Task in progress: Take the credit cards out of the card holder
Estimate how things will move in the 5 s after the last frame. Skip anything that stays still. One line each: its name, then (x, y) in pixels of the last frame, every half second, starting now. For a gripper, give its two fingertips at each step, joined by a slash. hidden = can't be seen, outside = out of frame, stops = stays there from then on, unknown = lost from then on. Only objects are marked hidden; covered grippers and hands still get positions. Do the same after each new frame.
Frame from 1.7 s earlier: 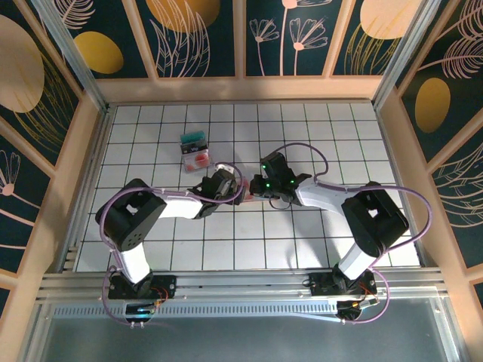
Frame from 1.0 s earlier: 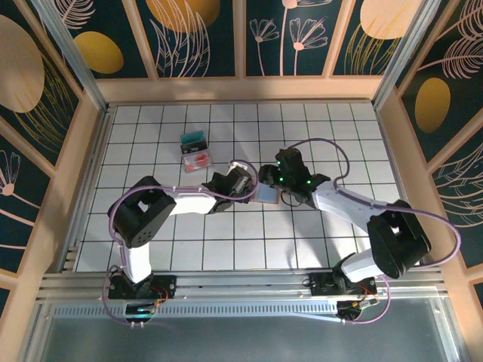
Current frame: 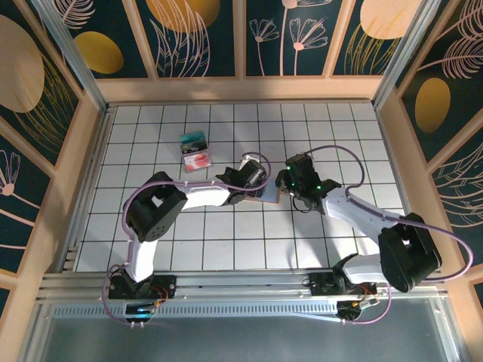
tan card holder with clear sleeves: (257, 188) (257, 187) (256, 188) (252, 192) stops
red and white credit card: hidden (246, 186) (245, 187) (242, 192) stops
robot's left gripper: (236, 173)/(260, 180) (213, 171)/(238, 171) (200, 171)/(225, 167) (197, 173)/(223, 169) (195, 184)/(221, 181) (204, 188)/(230, 188) stops
robot's right gripper: (281, 177)/(290, 180) (264, 176)/(272, 178) (246, 178)/(254, 178) (237, 192)/(245, 191) (237, 191)/(244, 190) (240, 193)/(248, 193) (242, 195)/(249, 195) (242, 193)/(248, 194) (241, 193)/(246, 194) (242, 191)/(246, 193) (242, 187)/(245, 189)

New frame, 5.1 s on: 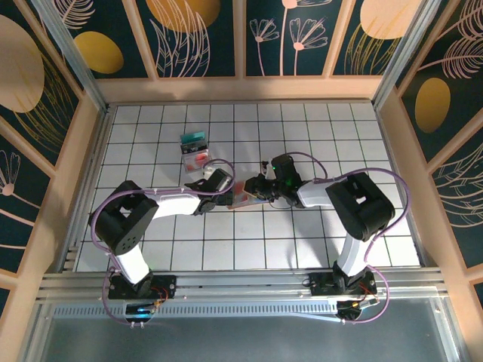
red and white credit card: (240, 192) (241, 193) (242, 194) (242, 195) (242, 195) (243, 194) (244, 193) (246, 192) (250, 183) (254, 173) (258, 164)
robot's left gripper: (203, 190)/(228, 190) (203, 190)/(228, 190) (203, 190)/(228, 190) (203, 190)/(228, 190) (203, 190)/(228, 190) (203, 190)/(228, 191) (203, 190)/(228, 191) (203, 190)/(228, 191) (203, 190)/(228, 190) (205, 175)/(231, 174) (224, 153)/(243, 153)
robot's right gripper: (243, 188)/(245, 189) (245, 191)/(247, 192) (249, 189)/(251, 190) (249, 190)/(252, 192) (248, 193)/(251, 194) (247, 193)/(251, 194) (247, 193)/(247, 193) (251, 189)/(252, 189) (262, 187)/(262, 187) (269, 177)/(269, 177) (266, 164)/(266, 164)

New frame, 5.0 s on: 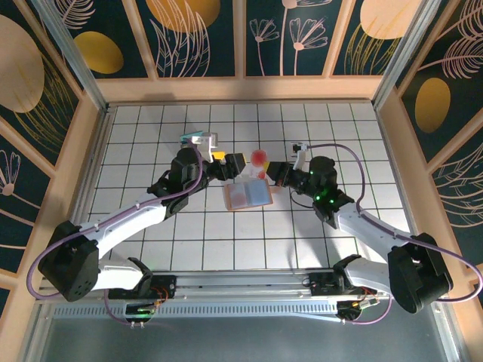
red and white credit card: (258, 164) (249, 158) (241, 153) (229, 147) (205, 143) (198, 157) stops
robot's left gripper: (225, 152)/(243, 153) (242, 154)/(251, 157) (249, 156)/(249, 156) (223, 143)/(223, 143) (204, 140)/(204, 140) (197, 145)/(197, 145) (195, 154)/(195, 154) (197, 155)/(197, 155) (197, 152)/(198, 158) (196, 145)/(198, 151) (183, 113)/(195, 129)
robot's right gripper: (265, 164)/(265, 164) (260, 158)/(260, 158) (258, 157)/(258, 157) (262, 159)/(268, 159) (279, 155)/(296, 158) (292, 157)/(312, 164) (294, 157)/(314, 165) (294, 158)/(314, 166) (294, 158)/(313, 166) (293, 158)/(312, 166) (272, 164)/(288, 167)

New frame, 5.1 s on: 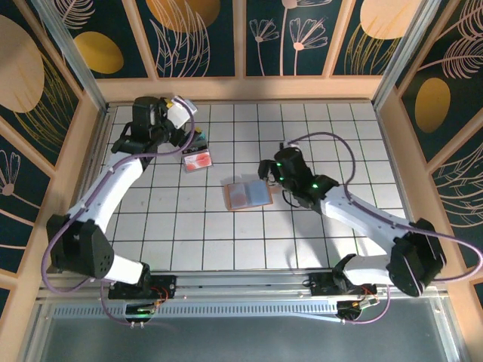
robot's left gripper: (175, 105)/(197, 126) (147, 124)/(177, 125) (140, 149)/(168, 142) (142, 150)/(169, 143) (144, 151)/(170, 144) (145, 151)/(172, 144) (146, 151)/(173, 145) (146, 150)/(173, 145) (169, 155)/(196, 155) (192, 168)/(219, 172) (202, 172)/(229, 178)
robot's right gripper: (264, 165)/(279, 167) (239, 190)/(248, 187) (230, 198)/(241, 194) (229, 202)/(242, 197) (233, 204)/(245, 200) (236, 202)/(241, 200) (242, 195)/(248, 194) (253, 192)/(263, 191) (263, 193)/(272, 193) (269, 191)/(275, 191) (275, 178)/(282, 179)

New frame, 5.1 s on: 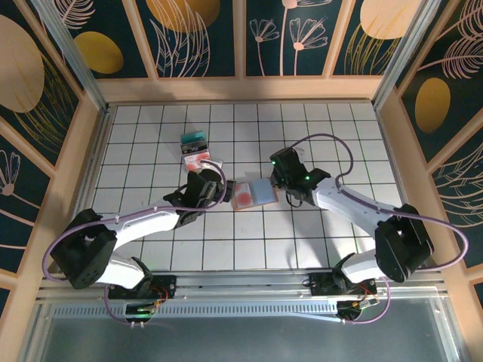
robot's left gripper: (203, 173)/(230, 179) (206, 179)/(232, 184) (208, 185)/(233, 189) (209, 186)/(234, 190) (209, 186)/(234, 189) (209, 186)/(234, 189) (208, 186)/(233, 189) (208, 186)/(233, 190) (204, 185)/(230, 188) (200, 190)/(226, 193) (201, 189)/(227, 192)
robot's right gripper: (277, 174)/(284, 176) (266, 174)/(273, 175) (255, 187)/(261, 188) (248, 190)/(254, 190) (247, 191)/(253, 192) (245, 193)/(250, 194) (245, 192)/(249, 193) (243, 191)/(247, 193) (242, 190)/(246, 191) stops

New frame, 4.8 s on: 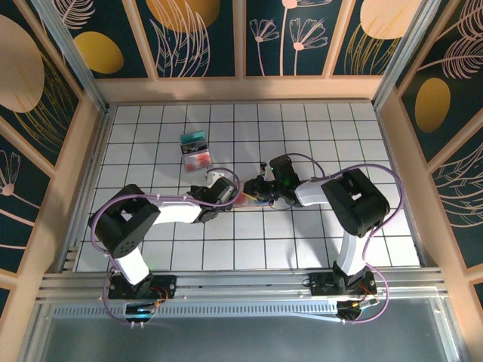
red and white credit card: (240, 195) (240, 195) (240, 195) (239, 195) (240, 195) (243, 193) (245, 192) (250, 191) (255, 190) (261, 183) (263, 171)
robot's left gripper: (202, 189)/(227, 192) (201, 189)/(226, 192) (201, 188)/(226, 191) (202, 187)/(227, 190) (202, 187)/(227, 190) (202, 188)/(227, 190) (202, 188)/(227, 190) (202, 188)/(227, 190) (203, 189)/(228, 192) (204, 181)/(231, 182) (202, 169)/(226, 166)
robot's right gripper: (242, 190)/(245, 192) (240, 190)/(243, 191) (240, 191)/(242, 193) (241, 191)/(243, 193) (242, 191)/(244, 193) (247, 191)/(248, 192) (248, 190)/(250, 191) (254, 190)/(254, 190) (259, 189)/(259, 189) (265, 182)/(265, 182) (267, 172)/(267, 172)

